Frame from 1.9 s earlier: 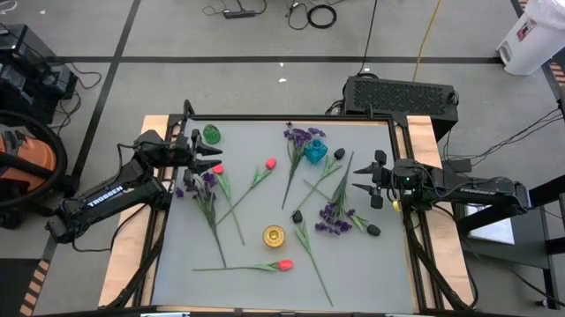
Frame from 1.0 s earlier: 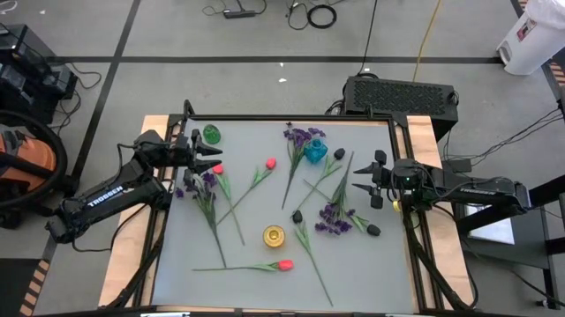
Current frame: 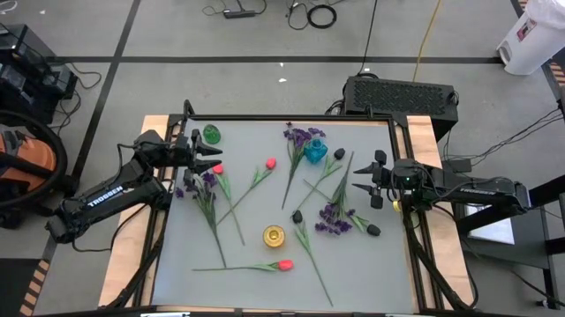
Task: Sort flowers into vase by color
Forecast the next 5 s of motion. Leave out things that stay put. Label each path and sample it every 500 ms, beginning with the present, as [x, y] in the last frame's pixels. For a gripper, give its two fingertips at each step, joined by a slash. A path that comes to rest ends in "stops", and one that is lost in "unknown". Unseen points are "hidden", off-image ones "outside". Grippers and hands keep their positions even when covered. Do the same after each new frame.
robot's left gripper: [223, 153]/[222, 162] [223, 153]/[222, 162] [223, 153]/[222, 162] [223, 153]/[222, 162] [223, 153]/[222, 162] [223, 153]/[222, 162] [223, 154]/[221, 160] [223, 157]/[220, 159] [227, 156]/[222, 158] [254, 178]/[251, 179] [247, 196]/[248, 198]

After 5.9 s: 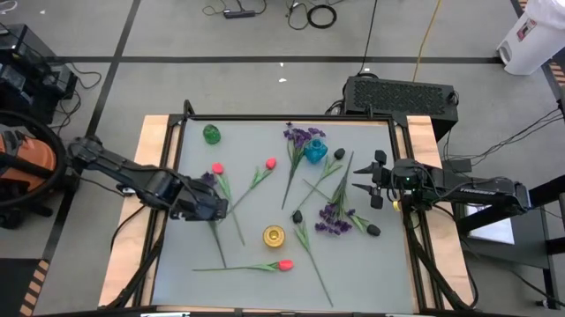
purple flower bunch: [204, 203] [204, 203] [204, 203] [204, 203] [204, 203] [205, 203] [208, 203] [209, 203] [210, 202] [215, 197] [226, 178]
robot's left gripper: [210, 218]/[219, 218] [203, 221]/[214, 221] [201, 216]/[211, 215] [205, 231]/[215, 230] [208, 234]/[218, 232] [210, 231]/[219, 230] [213, 231]/[216, 230] [214, 231]/[214, 231] [207, 229]/[208, 229] [206, 225]/[207, 225] [224, 208]/[225, 208]

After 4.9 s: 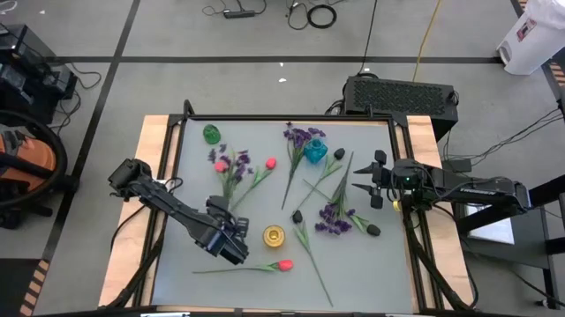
purple flower bunch: [228, 184] [218, 153] [208, 121] [186, 99] [159, 95] [162, 98] [183, 103] [211, 117] [233, 136] [254, 137] [268, 129]
robot's left gripper: [221, 213]/[221, 213] [237, 186]/[238, 187] [226, 149]/[226, 149] [185, 120]/[185, 120] [165, 120]/[166, 120] [181, 126]/[182, 126] [190, 129]/[191, 129] [215, 141]/[215, 141] [231, 152]/[231, 153] [248, 148]/[248, 149] [264, 145]/[264, 146]

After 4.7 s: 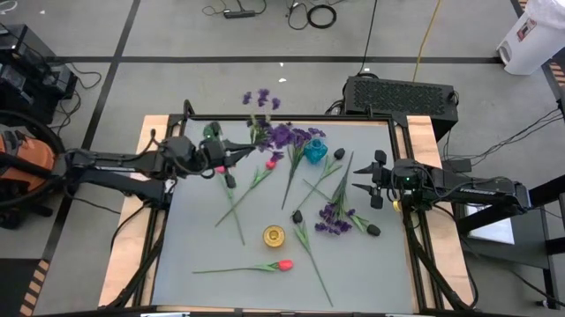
purple flower bunch: [264, 132] [271, 127] [280, 124] [292, 128] [300, 128] [302, 131] [304, 133] stops
robot's left gripper: [256, 146]/[256, 147] [267, 144]/[267, 145] [274, 145]/[274, 145] [283, 152]/[283, 153] [290, 151]/[290, 151] [292, 155]/[292, 156] [292, 157]/[292, 157] [292, 157]/[292, 158] [292, 157]/[292, 158] [292, 154]/[292, 160] [288, 155]/[288, 162]
robot's right gripper: [352, 184]/[353, 174] [350, 182]/[351, 171] [355, 162]/[356, 152] [349, 163]/[350, 153] [334, 161]/[336, 151] [311, 155]/[313, 145] [292, 156]/[294, 145] [288, 157]/[289, 148] [289, 152]/[289, 152] stops

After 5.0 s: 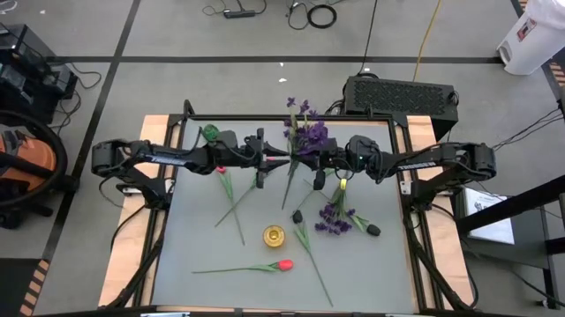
purple flower bunch: [305, 135] [321, 128] [342, 101] [339, 95] [334, 96] [327, 98] [320, 105] [312, 114] [305, 121] stops
robot's left gripper: [288, 155]/[288, 162] [269, 156]/[269, 163] [246, 143]/[248, 150] [227, 140]/[229, 146] [223, 140]/[226, 146] stops
robot's right gripper: [291, 154]/[291, 154] [311, 142]/[311, 142] [329, 119]/[329, 119] [328, 112]/[328, 112] [322, 115]/[322, 115] [316, 119]/[316, 118] [315, 121]/[317, 117] [315, 131]/[322, 118] [329, 137]/[337, 120] [345, 153]/[348, 134] [349, 177]/[344, 159]

